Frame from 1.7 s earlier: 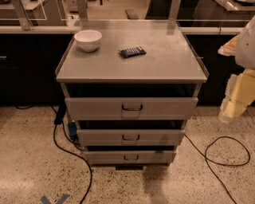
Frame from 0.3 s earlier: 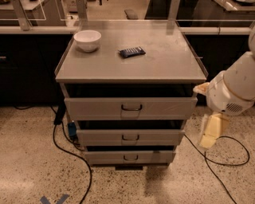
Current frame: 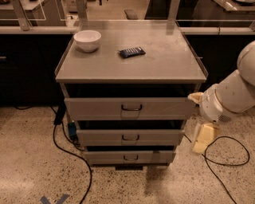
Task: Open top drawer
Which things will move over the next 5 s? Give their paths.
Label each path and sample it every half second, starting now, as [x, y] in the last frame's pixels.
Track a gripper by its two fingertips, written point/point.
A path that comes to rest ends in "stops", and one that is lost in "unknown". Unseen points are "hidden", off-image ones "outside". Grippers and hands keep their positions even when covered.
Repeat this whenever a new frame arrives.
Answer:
robot gripper with yellow fingers: [188, 96]/[195, 153] [182, 100]/[187, 153] [174, 100]/[178, 149] [165, 99]/[168, 143] [163, 98]/[165, 141] [157, 95]/[160, 138] [153, 95]/[156, 135] [150, 95]/[154, 134] [151, 96]/[156, 134] [152, 98]/[158, 135] [153, 100]/[160, 136]

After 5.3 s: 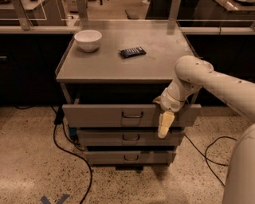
grey drawer with dark handle: [131, 104] [131, 105] [132, 112] [132, 117] [132, 118] [132, 122] [133, 135] stops
robot gripper with yellow fingers: [153, 101]/[161, 136] [153, 103]/[162, 140] [154, 110]/[165, 150] [154, 117]/[168, 159] [154, 119]/[168, 162] [155, 123]/[169, 166] [157, 129]/[174, 170] [158, 132]/[176, 176] [161, 139]/[180, 193] [163, 141]/[183, 196] [165, 143]/[187, 199]

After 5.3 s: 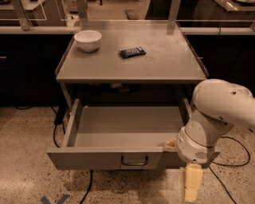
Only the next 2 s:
grey drawer with dark handle: [133, 135] [133, 136] [133, 138] [133, 140] [133, 141]
robot gripper with yellow fingers: [166, 144]/[190, 200] [162, 144]/[186, 196] [160, 149]/[184, 198] [161, 152]/[187, 198] [163, 154]/[190, 199]

